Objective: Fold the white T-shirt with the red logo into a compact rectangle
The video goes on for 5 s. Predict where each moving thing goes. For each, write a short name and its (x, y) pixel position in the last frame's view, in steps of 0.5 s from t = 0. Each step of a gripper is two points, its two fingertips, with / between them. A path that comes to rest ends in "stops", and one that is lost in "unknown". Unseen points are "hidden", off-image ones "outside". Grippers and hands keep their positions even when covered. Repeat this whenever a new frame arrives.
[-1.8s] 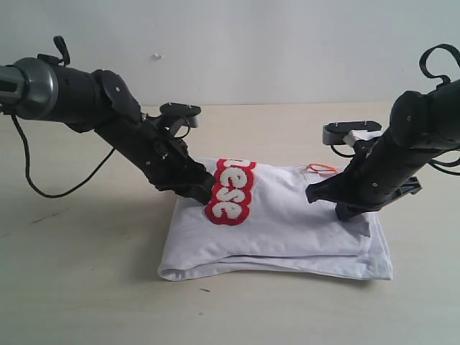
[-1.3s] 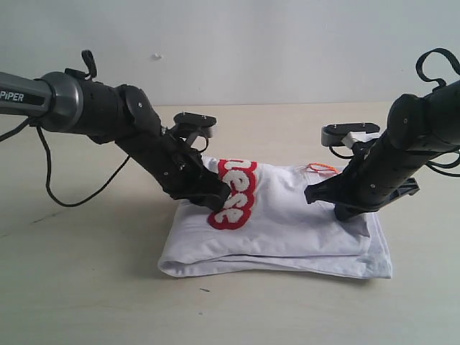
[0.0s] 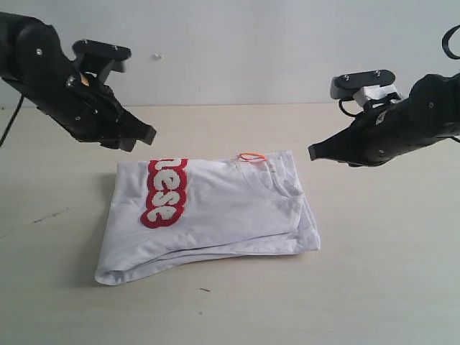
robot's left gripper: (116, 141)/(134, 147) (79, 131)/(100, 133) (53, 169)/(75, 172) (53, 169)/(75, 172) (33, 160)/(55, 162) outside outside outside outside outside outside
robot's right gripper: (339, 155)/(339, 155) (375, 124)/(376, 124) (401, 142)/(402, 142) stops

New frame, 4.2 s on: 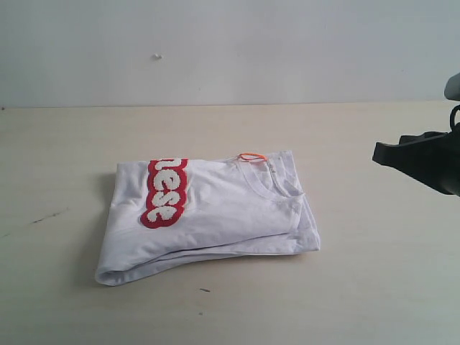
robot's right gripper: (401, 142)/(402, 142) (401, 142)/(402, 142) (401, 142)/(402, 142) (401, 142)/(402, 142) (401, 142)/(402, 142) (401, 142)/(402, 142) (401, 142)/(402, 142) (413, 137)/(413, 137) outside outside outside

